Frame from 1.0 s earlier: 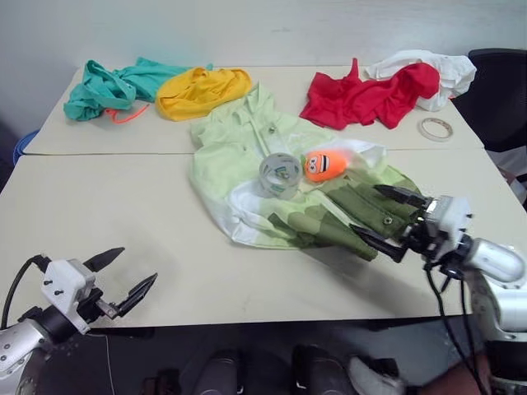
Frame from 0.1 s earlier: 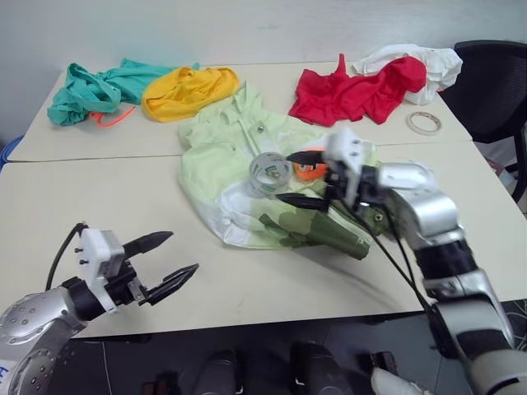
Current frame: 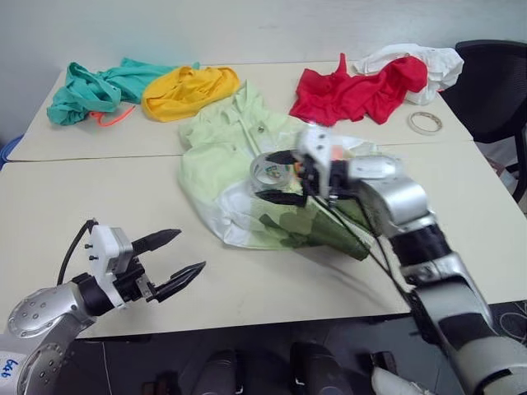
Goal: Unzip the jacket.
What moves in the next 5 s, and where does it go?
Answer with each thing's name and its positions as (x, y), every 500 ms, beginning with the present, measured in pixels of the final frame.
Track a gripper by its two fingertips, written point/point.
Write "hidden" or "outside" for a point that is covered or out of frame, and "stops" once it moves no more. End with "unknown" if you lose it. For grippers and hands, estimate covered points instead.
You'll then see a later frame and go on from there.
green and white jacket: (282, 181) (282, 181) (282, 181) (287, 181) (294, 182) (299, 182) (302, 182) (306, 182) (301, 186) (296, 191) (286, 226)
clear packing tape roll: (271, 174) (271, 174) (273, 174) (305, 158) (359, 133) (435, 150) (464, 178) (492, 206) (490, 205) (487, 205) (483, 204)
orange plush carrot zipper charm: (314, 165) hidden hidden (318, 164) (326, 163) (329, 163) (333, 163) (337, 164) (334, 168) (331, 174) (324, 198)
left gripper: (181, 230)/(206, 262) (189, 231)/(213, 261) (186, 230)/(213, 259) (186, 229)/(212, 258) (185, 227)/(212, 255) (183, 220)/(208, 249) (179, 200)/(201, 230) (174, 179)/(193, 212) (204, 196)/(211, 220) (225, 227)/(227, 236) (230, 293)/(232, 301)
right gripper: (265, 159)/(254, 193) (252, 167)/(245, 181) (262, 163)/(256, 176) (294, 159)/(289, 167) (347, 138)/(343, 143) (393, 155)/(388, 166) (367, 188)/(359, 215) (342, 221)/(329, 264) (328, 238)/(319, 265) (328, 243)/(323, 252) (370, 273)/(366, 281)

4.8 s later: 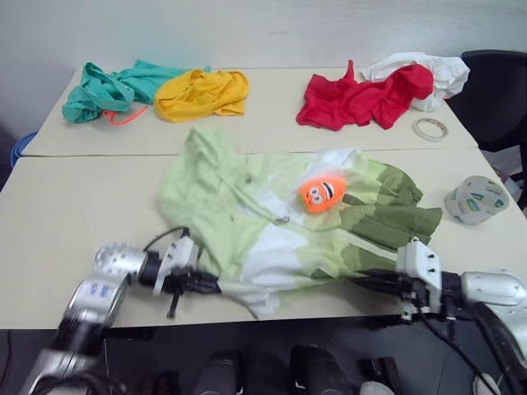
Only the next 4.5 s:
green and white jacket: (283, 217) (291, 239) (294, 243) (298, 245) (301, 245) (302, 248) (302, 246) (296, 246) (288, 246) (287, 247)
clear packing tape roll: (477, 201) (492, 209) (492, 203) (492, 200) (490, 201) (486, 203) (477, 198) stops
orange plush carrot zipper charm: (321, 193) (329, 205) (327, 203) (328, 204) (368, 211) (461, 239) hidden (524, 217) (510, 235) (508, 260)
left gripper: (221, 281)/(221, 289) (244, 311)/(247, 320) (233, 246)/(240, 271) (235, 208)/(242, 242) (242, 210)/(251, 243) (237, 216)/(248, 246) (232, 222)/(244, 250) (221, 215)/(234, 243) (185, 217)/(198, 247) (156, 220)/(170, 253)
right gripper: (357, 272)/(351, 279) (391, 274)/(389, 283) (350, 215)/(343, 239) (326, 187)/(318, 216) (361, 205)/(354, 225) (447, 237)/(441, 252) outside (515, 221)/(509, 234) (508, 153)/(481, 185) (465, 114)/(430, 159)

